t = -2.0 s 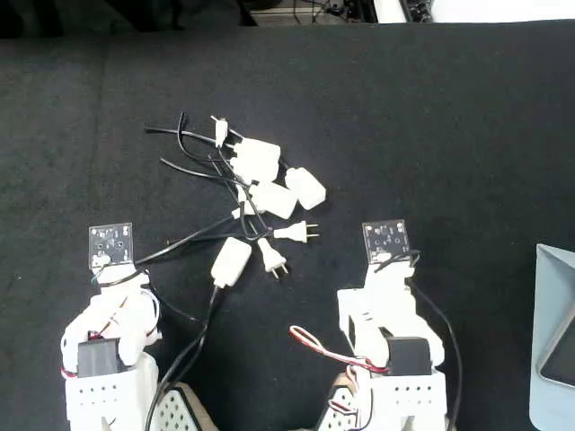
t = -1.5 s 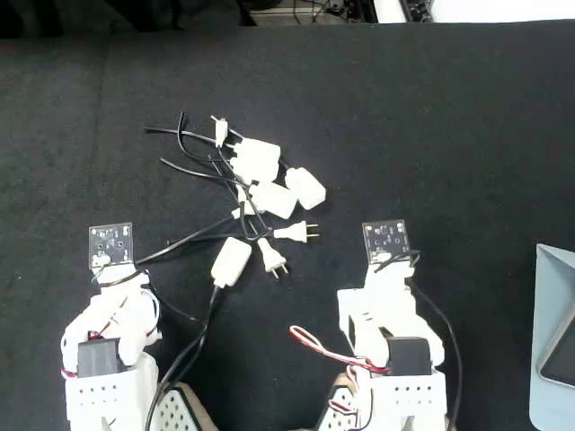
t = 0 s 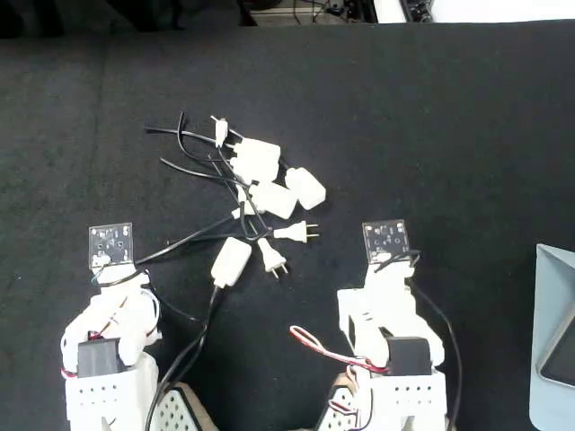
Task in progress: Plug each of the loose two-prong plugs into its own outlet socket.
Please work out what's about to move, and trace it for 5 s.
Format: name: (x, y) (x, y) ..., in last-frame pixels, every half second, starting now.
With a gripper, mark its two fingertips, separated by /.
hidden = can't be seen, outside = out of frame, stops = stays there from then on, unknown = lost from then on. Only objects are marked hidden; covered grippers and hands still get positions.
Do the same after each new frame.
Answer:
white two-prong plug with black cord: (272, 257) (272, 257) (272, 257) (272, 257) (272, 257) (272, 257) (272, 256) (273, 255) (274, 253) (285, 248) (310, 234)
right gripper: (370, 284)/(379, 283) (354, 284)/(364, 279) (294, 248)/(306, 239) (263, 249)/(284, 235) (252, 257)/(280, 240) (252, 260)/(281, 243) (257, 263)/(284, 247) (262, 259)/(282, 246) (266, 255)/(281, 246) (278, 249)/(291, 240) (302, 235)/(318, 226)

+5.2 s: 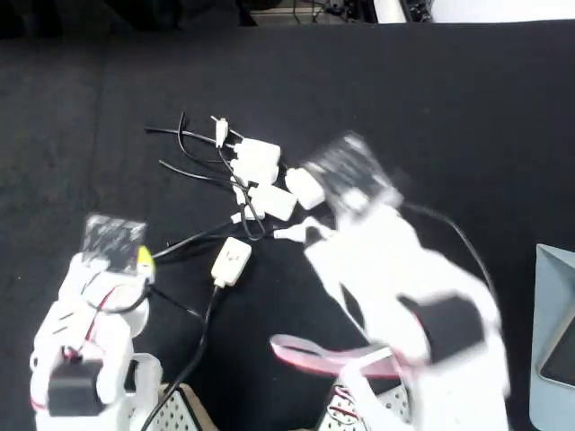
white two-prong plug with black cord: (320, 228) (332, 238) hidden hidden hidden hidden hidden hidden hidden hidden (323, 197)
left gripper: (119, 274)/(132, 274) (143, 249)/(156, 250) (156, 258)/(169, 260) (160, 264)/(172, 266) (162, 267)/(174, 268) (164, 269)/(177, 271) (164, 268)/(177, 269) (161, 250)/(173, 252) (183, 229)/(195, 231) (198, 239)/(210, 242) (210, 256)/(222, 260)
right gripper: (312, 230)/(329, 221) (330, 242)/(343, 235) (327, 261)/(340, 255) (324, 268)/(337, 262) (322, 272)/(335, 266) (321, 271)/(334, 265) (329, 259)/(342, 253) (314, 246)/(328, 238) (261, 249)/(276, 240) (274, 233)/(289, 223) (303, 210)/(319, 200)

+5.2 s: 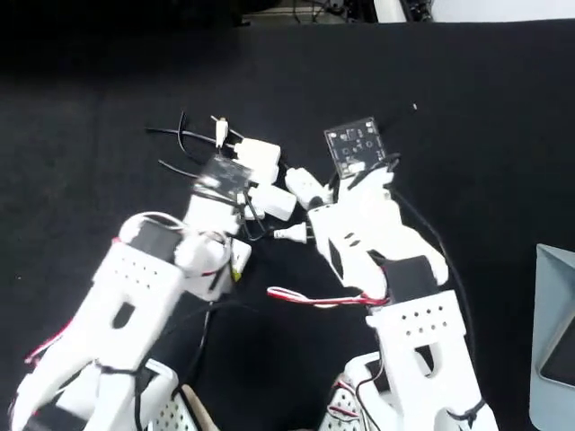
white outlet socket with black cord: (231, 262) (231, 262) (219, 260) (207, 258) (213, 259) (226, 262) (215, 262) (206, 261) (194, 260) (182, 259) (196, 260)
left gripper: (215, 262)/(226, 267) (228, 258)/(241, 263) (213, 255)/(226, 258) (192, 236)/(206, 239) (200, 230)/(214, 234) (230, 240)/(243, 246) (218, 254)/(231, 259) (204, 251)/(218, 255) (187, 243)/(206, 247) (168, 235)/(194, 239) (194, 243)/(214, 248)

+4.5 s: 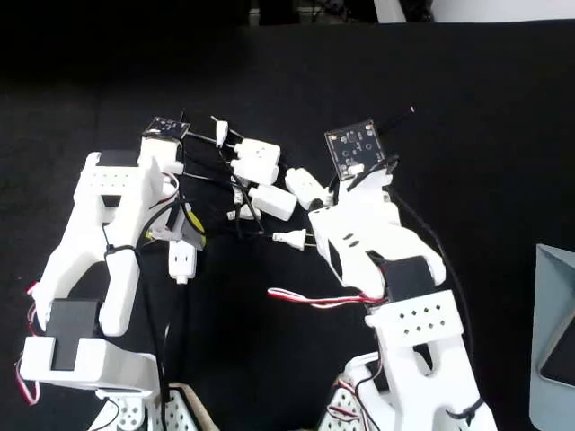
white two-prong plug with black cord: (323, 197) (323, 197) (323, 197) (324, 202) (291, 217) (238, 229) (227, 234) (256, 208) (247, 207) (209, 236) (217, 240)
white outlet socket with black cord: (182, 259) (196, 260) (209, 261) stops
left gripper: (168, 235)/(194, 239) (194, 243)/(214, 248) (219, 251)/(234, 258) (210, 230)/(223, 237) (152, 228)/(165, 230) (110, 247)/(122, 244) (103, 252)/(115, 248) stops
right gripper: (314, 202)/(331, 191) (314, 202)/(331, 191) (314, 202)/(331, 191) (316, 206)/(332, 195) (284, 220)/(299, 209) (230, 235)/(243, 222) (220, 240)/(234, 227) (250, 209)/(268, 200) (240, 208)/(259, 199) (201, 242)/(215, 229) (211, 246)/(224, 233)

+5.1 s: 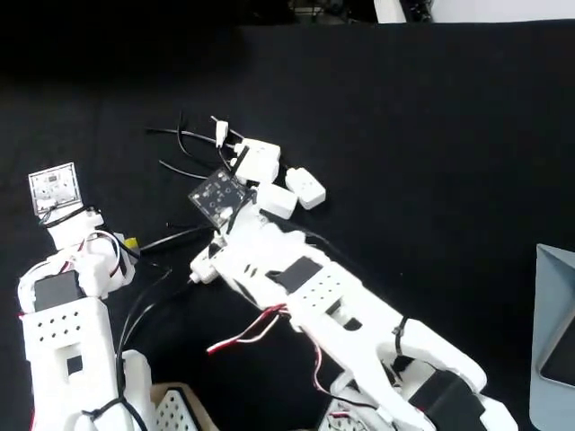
white two-prong plug with black cord: (219, 240) (221, 241) hidden hidden hidden (314, 98) hidden hidden (349, 120) stops
white outlet socket with black cord: (213, 260) (213, 262) (212, 267) (215, 245) (220, 205) (292, 108) (339, 111) (332, 128) stops
right gripper: (213, 246)/(226, 233) (215, 246)/(228, 233) (215, 254)/(228, 242) (219, 233)/(233, 221) (226, 193)/(240, 181) (305, 103)/(322, 97) (351, 111)/(367, 109) (331, 154)/(361, 149) (299, 216)/(324, 205) (290, 233)/(312, 220) (280, 251)/(301, 236)

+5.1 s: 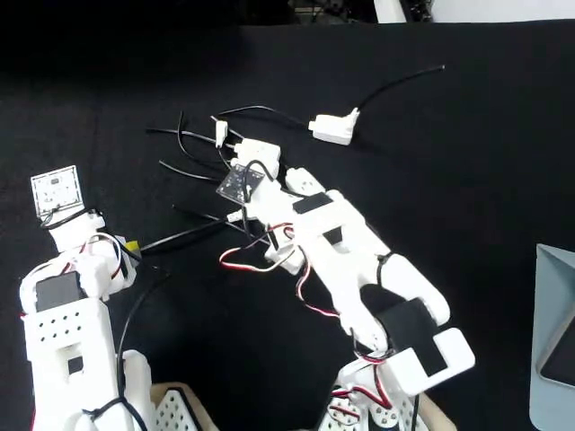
white two-prong plug with black cord: hidden hidden hidden hidden hidden hidden hidden (271, 233) (276, 244) (284, 260) (292, 277)
right gripper: (279, 254)/(299, 239) (279, 253)/(300, 238) (270, 268)/(291, 253) (282, 263)/(301, 249) (286, 262)/(302, 250) (289, 261)/(302, 251) (293, 256)/(305, 246) (274, 245)/(288, 233) (265, 249)/(280, 237) (275, 266)/(289, 254) (285, 282)/(298, 271)

